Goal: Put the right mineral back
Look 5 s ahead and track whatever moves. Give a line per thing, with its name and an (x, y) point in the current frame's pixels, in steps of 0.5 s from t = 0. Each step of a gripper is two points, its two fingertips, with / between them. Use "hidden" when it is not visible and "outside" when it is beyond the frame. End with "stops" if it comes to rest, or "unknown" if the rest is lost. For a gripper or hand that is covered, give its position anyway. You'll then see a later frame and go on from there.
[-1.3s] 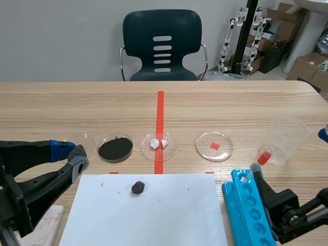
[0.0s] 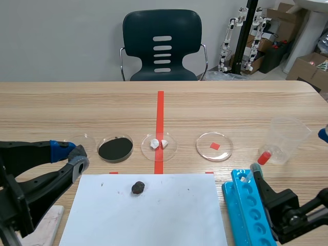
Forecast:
robot's left gripper: (72, 150)/(78, 156) (72, 150)/(78, 156) (80, 164)/(86, 170) (123, 171)/(128, 176) (173, 161)/(179, 165) (193, 175)/(199, 178) (190, 177)/(195, 179) (185, 180)/(191, 182) (178, 179)/(198, 188) (174, 166)/(212, 182) (169, 150)/(209, 167)

